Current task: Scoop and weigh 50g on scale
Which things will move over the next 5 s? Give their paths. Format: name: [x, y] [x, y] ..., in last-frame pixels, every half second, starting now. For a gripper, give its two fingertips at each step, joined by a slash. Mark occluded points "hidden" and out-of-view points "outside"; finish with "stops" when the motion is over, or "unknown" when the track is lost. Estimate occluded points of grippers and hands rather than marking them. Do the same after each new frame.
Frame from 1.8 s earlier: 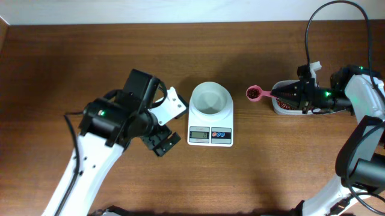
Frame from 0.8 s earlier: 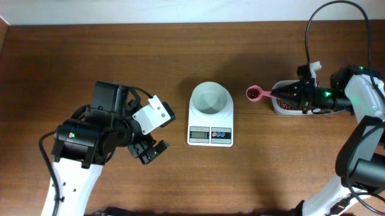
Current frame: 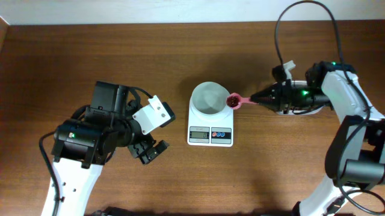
pink measuring scoop: [240, 101] [229, 104] [229, 98] [229, 91] [228, 86] [221, 92] stops
robot's right gripper: [252, 98]/[252, 98] [240, 101]/[240, 101] [239, 96]/[239, 96] [239, 90]/[239, 90] [239, 84]/[239, 84] [227, 90]/[227, 90] [227, 89]/[227, 88] [227, 89]/[228, 89] [227, 88]/[227, 88] [223, 88]/[223, 88] [222, 91]/[222, 91]

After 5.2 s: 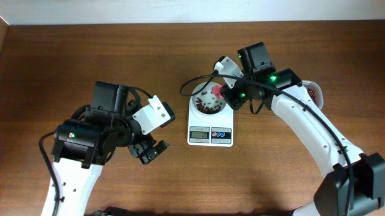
pink measuring scoop: [218, 91] [229, 74] [284, 82] [298, 98] [294, 104] [292, 103] [298, 101] [305, 96] [297, 87] [266, 86] [228, 92]
robot's right gripper: [223, 92]/[223, 92] [233, 75]/[234, 75] [308, 84]/[308, 84] [303, 95]/[303, 95] [295, 100]/[295, 100] [297, 100]/[297, 100] [309, 100]/[309, 100] [315, 95]/[315, 95] [313, 88]/[313, 88] [276, 82]/[276, 82] [234, 89]/[234, 89]

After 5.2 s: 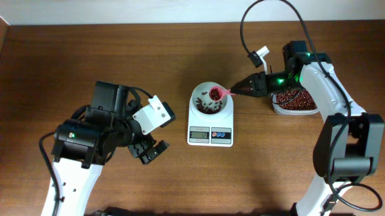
pink measuring scoop: [221, 93] [219, 90] [216, 87] [215, 86] [216, 89] [217, 92] [219, 91] [217, 86] stops
robot's right gripper: [232, 89]/[232, 89] [228, 86]/[228, 86] [228, 84]/[228, 84] [227, 84]/[228, 84] [228, 84]/[228, 84] [223, 89]/[224, 89] [224, 91]/[224, 91] [220, 87]/[221, 87] [220, 83]/[221, 83] stops

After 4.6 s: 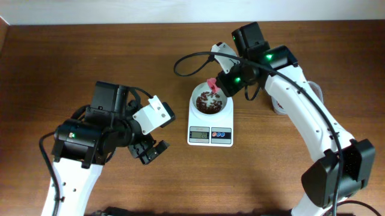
pink measuring scoop: [214, 85] [214, 86] [218, 83] [293, 85] [313, 92] [313, 91] [309, 90] [297, 90] [290, 93] [284, 99] [294, 98]
robot's right gripper: [218, 83]/[218, 83] [218, 85]/[218, 84] [223, 83]/[223, 83] [296, 81]/[296, 81] [308, 81]/[308, 81] [314, 84]/[315, 84] [310, 84]/[310, 84] [297, 85]/[297, 85] [288, 87]/[289, 87] [285, 96]/[285, 96] [300, 95]/[300, 95]

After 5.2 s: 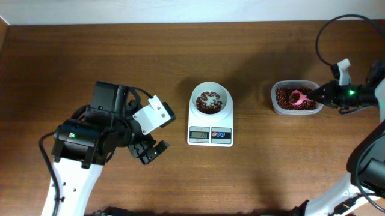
pink measuring scoop: [300, 97] [307, 93] [279, 83] [236, 88] [219, 86] stops
robot's right gripper: [309, 96]/[309, 96] [317, 92]/[317, 92] [289, 83]/[289, 83] [246, 85]/[246, 85] [227, 84]/[227, 84] [228, 82]/[228, 82] [222, 87]/[223, 87] stops

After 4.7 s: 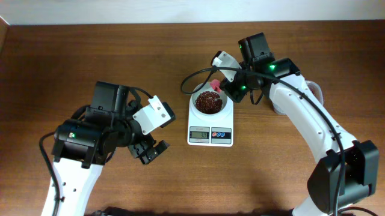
pink measuring scoop: [217, 86] [216, 85] [215, 84] [215, 83] [272, 46] [311, 59] [305, 83] [309, 94] [305, 99] [297, 103] [290, 103]
robot's right gripper: [222, 86]/[222, 86] [221, 86]/[221, 85] [220, 85]/[220, 85] [220, 84]/[220, 84] [270, 48]/[270, 47] [316, 58]/[316, 58] [310, 81]/[310, 81] [312, 90]/[312, 90] [309, 95]/[310, 95] [299, 99]/[299, 99] [291, 100]/[291, 100]

